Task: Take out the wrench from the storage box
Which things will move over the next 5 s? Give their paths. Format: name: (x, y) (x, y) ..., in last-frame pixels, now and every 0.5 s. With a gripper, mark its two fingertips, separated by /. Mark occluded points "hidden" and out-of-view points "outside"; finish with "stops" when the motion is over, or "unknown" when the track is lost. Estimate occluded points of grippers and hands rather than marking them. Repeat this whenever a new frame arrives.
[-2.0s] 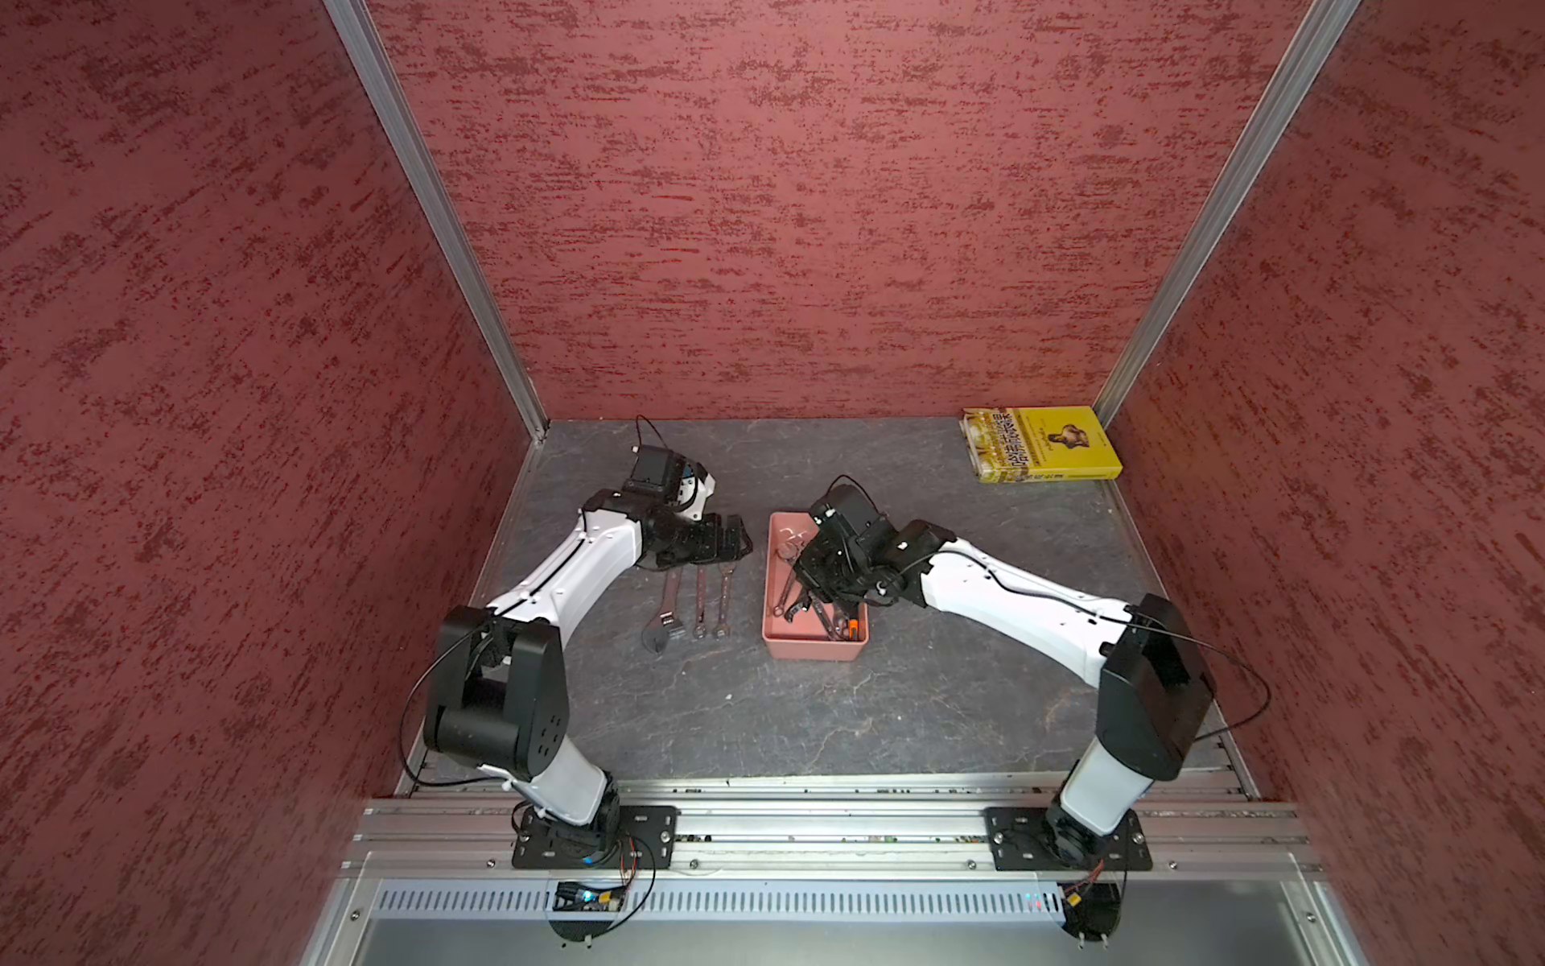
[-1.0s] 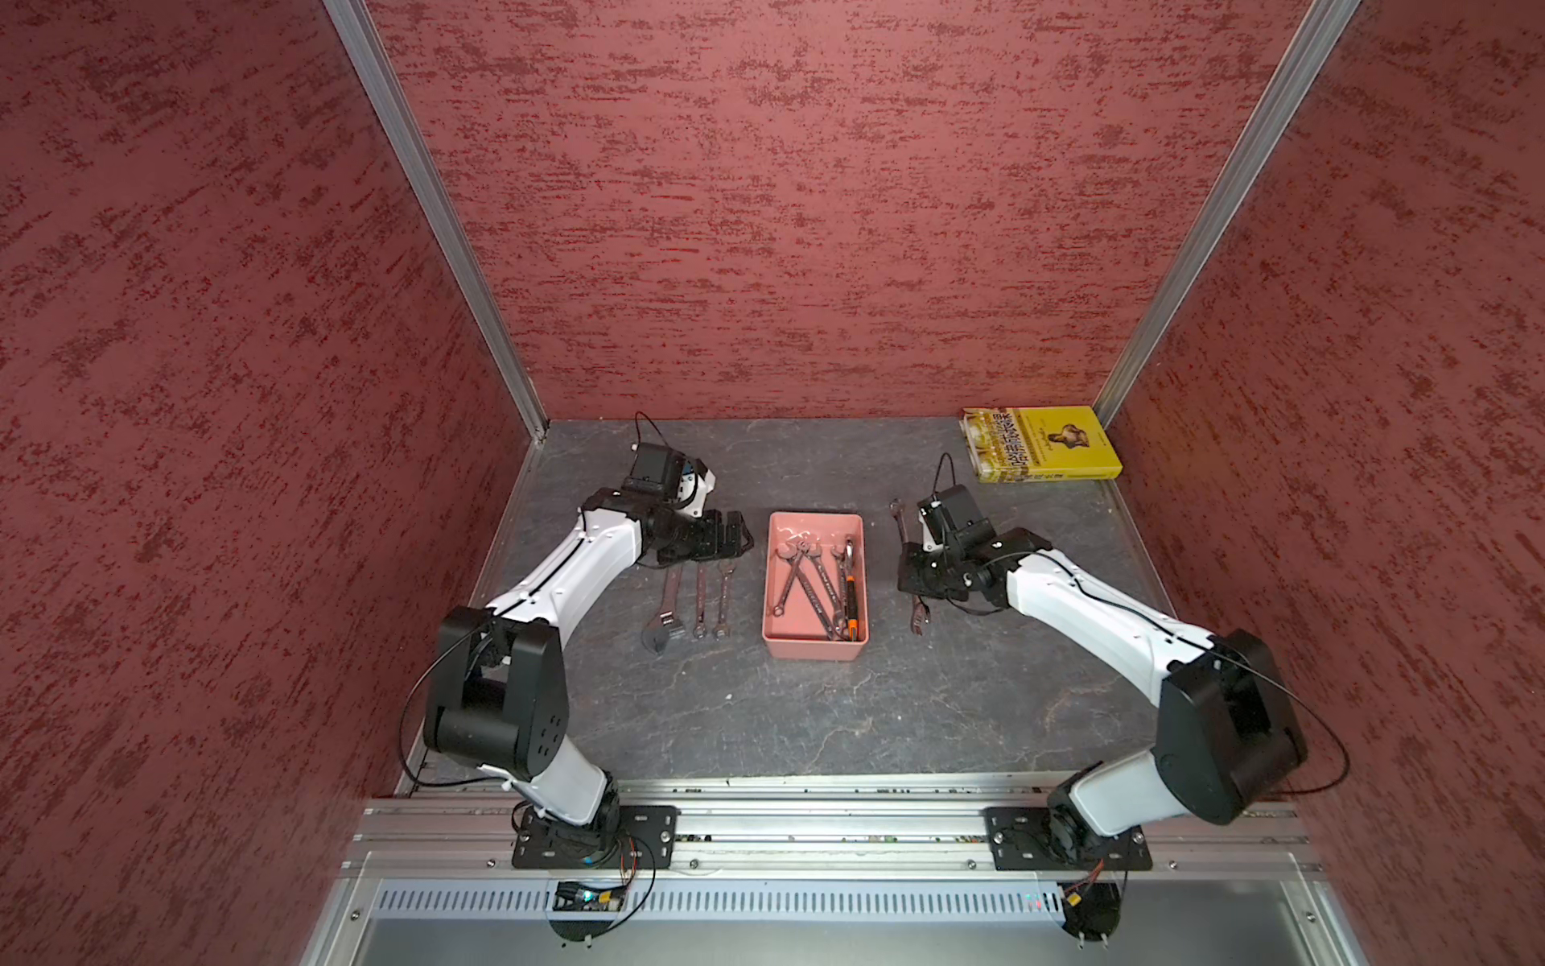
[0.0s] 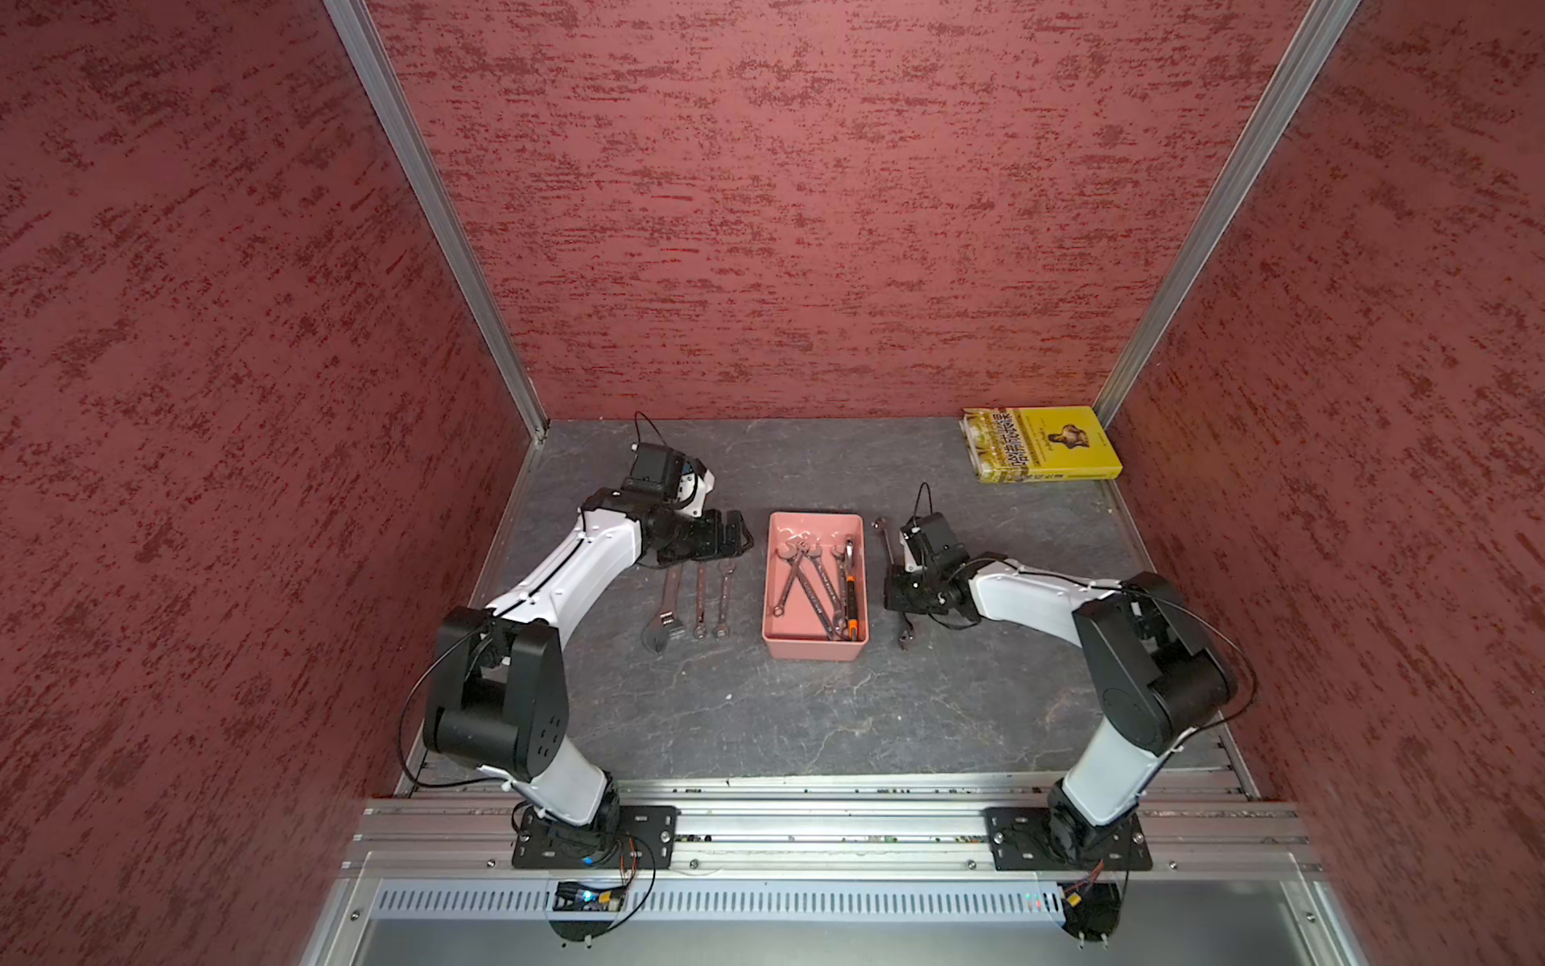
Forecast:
robot's right gripper: (889, 595)/(891, 595) (884, 593)/(894, 595) (888, 595)/(900, 598) (850, 541)/(874, 543) (822, 593)/(845, 592) (837, 590)/(858, 589) (838, 595)/(857, 594) (834, 599)/(848, 599) (828, 586)/(843, 587) stops

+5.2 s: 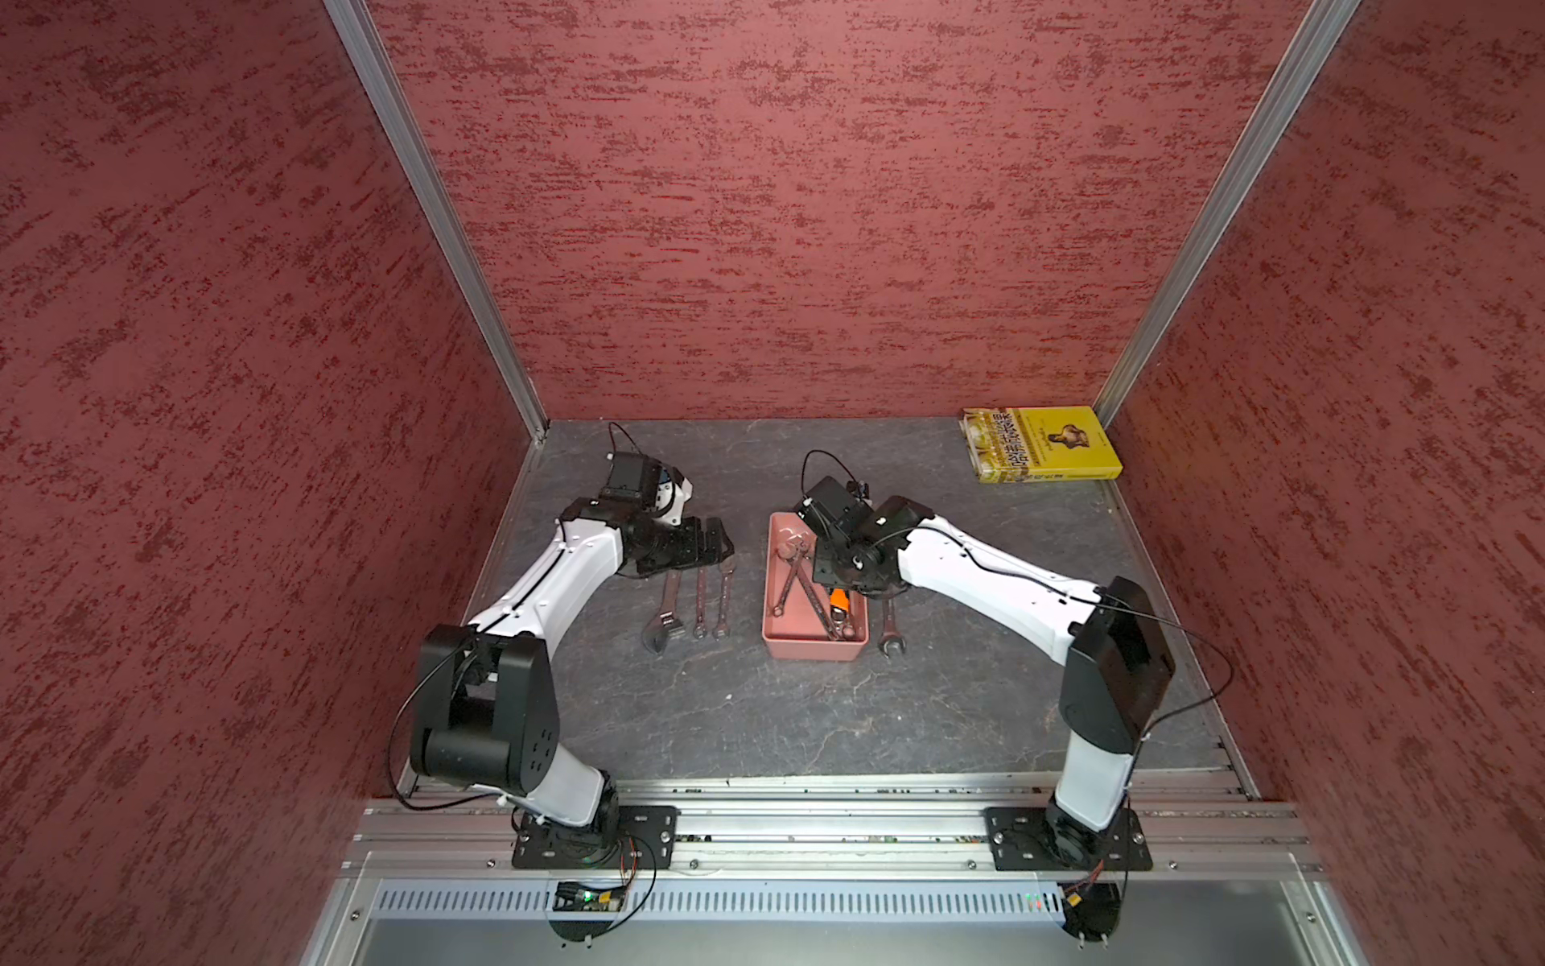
orange-handled adjustable wrench: (838, 572) (869, 575) (900, 583) (920, 589) stops
robot's left gripper: (682, 561)/(733, 550) (697, 553)/(748, 544) (707, 550)/(757, 541) (714, 552)/(765, 542) (715, 551)/(765, 541) (708, 548)/(758, 537) (708, 544)/(757, 532) (708, 547)/(757, 535) (705, 562)/(754, 551) (701, 565)/(751, 554) (697, 572)/(748, 560)
robot's right gripper: (834, 568)/(849, 570) (916, 569)/(931, 571) (920, 591)/(934, 593) (913, 588)/(927, 590) (910, 589)/(934, 591) (842, 531)/(871, 529) (809, 580)/(832, 575) (814, 571)/(832, 566) (822, 583)/(841, 576) stops

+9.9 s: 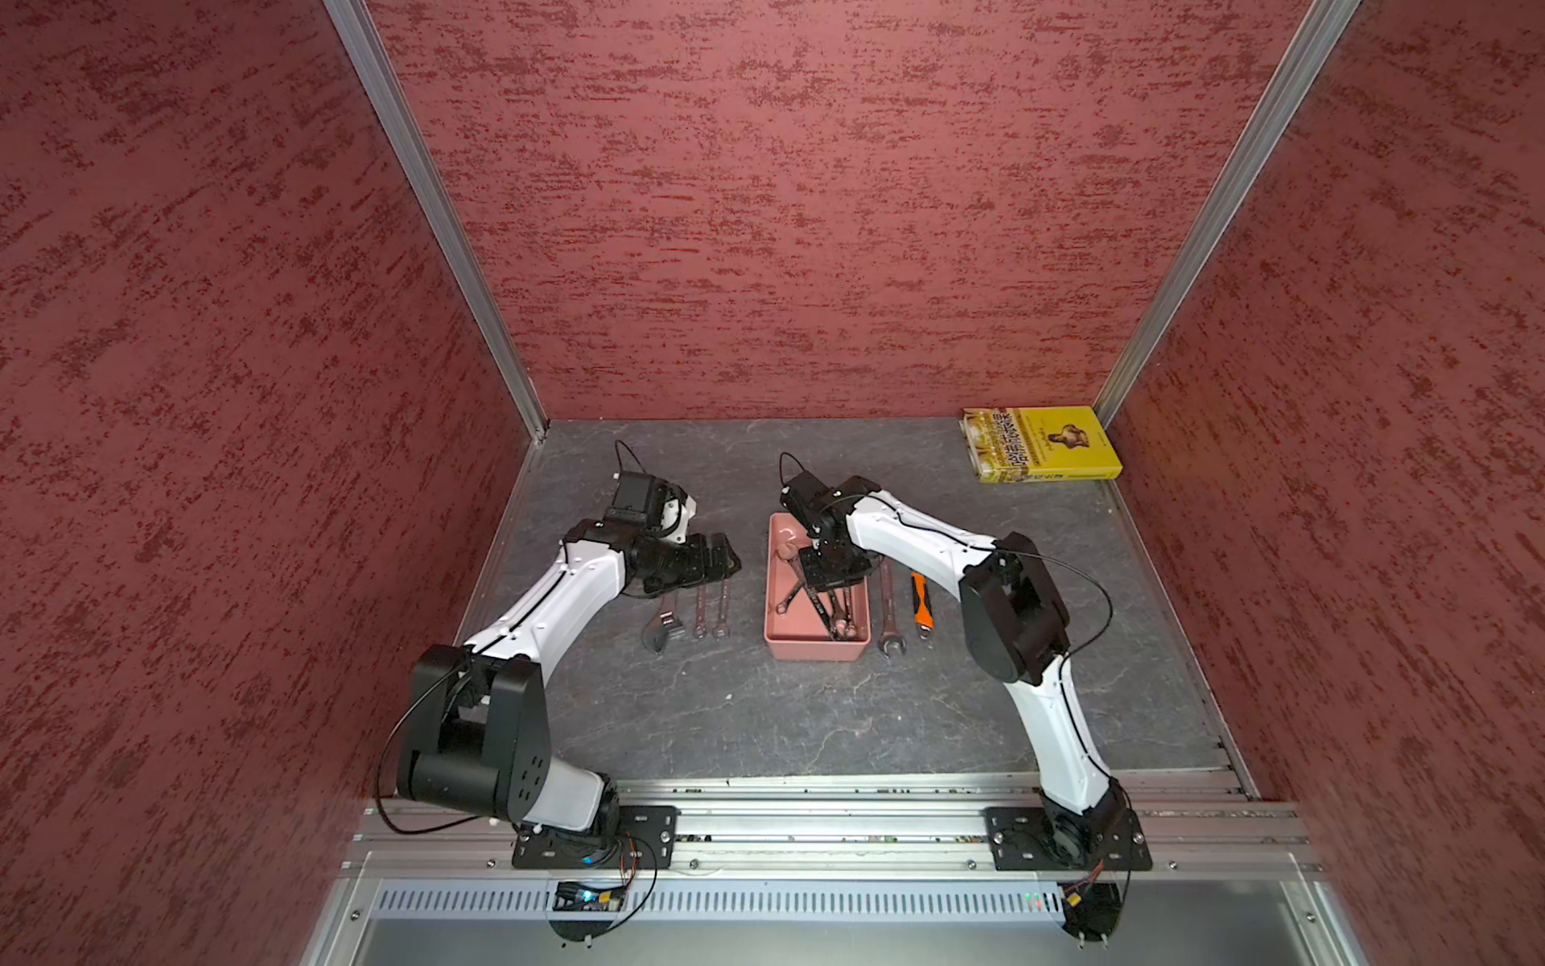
medium steel wrench: (826, 584) (826, 584) (826, 584) (826, 584) (826, 584) (826, 584) (826, 584) (828, 584) (832, 581) (839, 573) (853, 564)

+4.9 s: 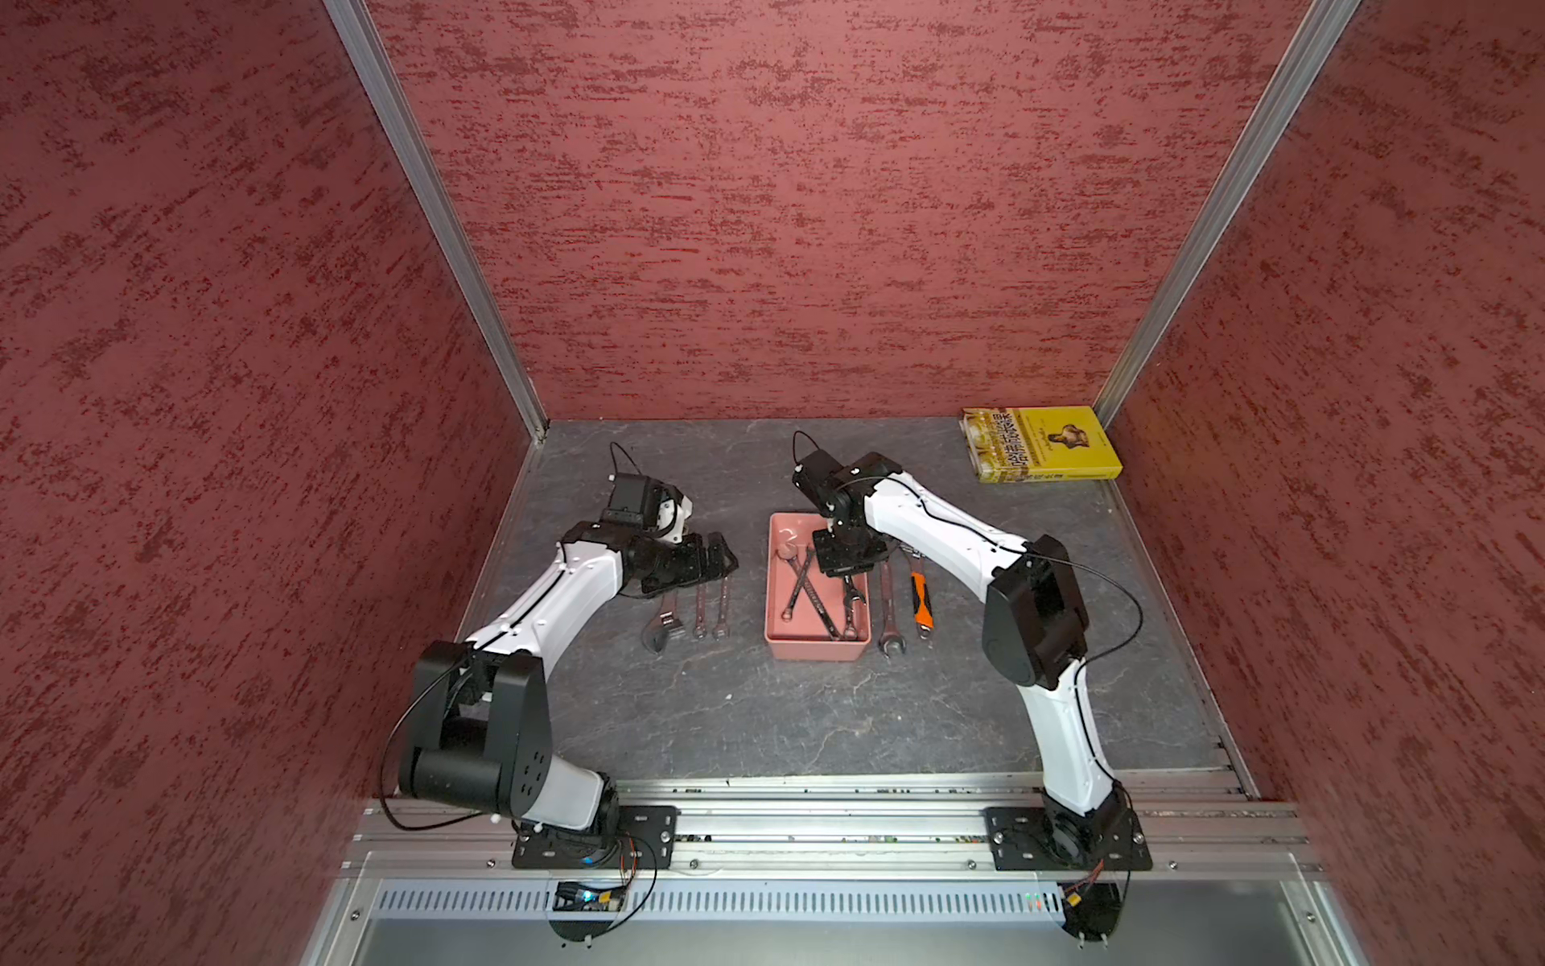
medium steel wrench: (845, 568) (887, 548) (938, 564) (950, 583) stops
robot's left gripper: (687, 579)/(736, 564) (689, 576)/(738, 562) (715, 561)/(765, 549) (717, 559)/(768, 548) (714, 562)/(766, 551) (735, 560)/(788, 554) (791, 555)/(838, 559) (794, 571)/(822, 577) (794, 577)/(811, 581) (795, 572)/(808, 576) (810, 573)/(811, 573)
robot's right gripper: (846, 571)/(853, 570) (864, 550)/(871, 549) (944, 572)/(952, 572) (945, 589)/(952, 590) (936, 590)/(956, 592) (924, 549)/(950, 552) (878, 534)/(912, 543) (877, 540)/(914, 552) stops

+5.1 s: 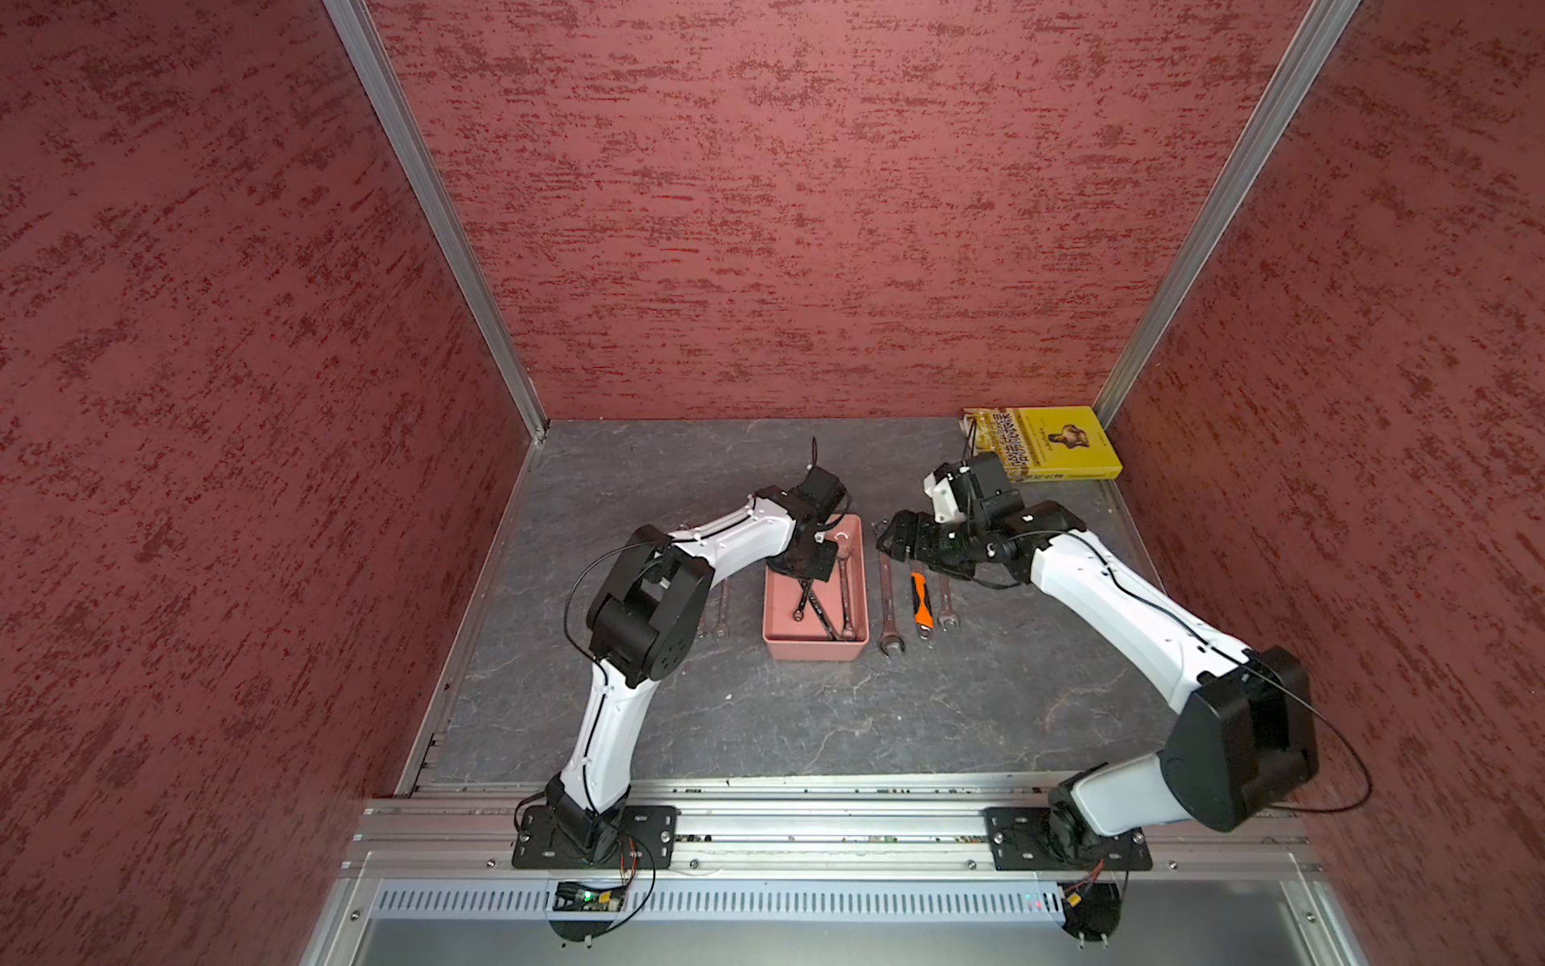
small steel wrench: (806, 584) (815, 591) (816, 592) (816, 592) (816, 592) (818, 594) (818, 594) (816, 586) (770, 563) (665, 587) (634, 594)
robot's left gripper: (811, 573)/(812, 574) (811, 581)/(825, 585) (814, 572)/(833, 577) (814, 572)/(831, 576) (817, 571)/(832, 576) (816, 592)/(832, 598) (816, 592)/(822, 594) (815, 585)/(822, 587) (787, 545)/(794, 546) (653, 580)/(660, 580) (628, 586)/(635, 586)

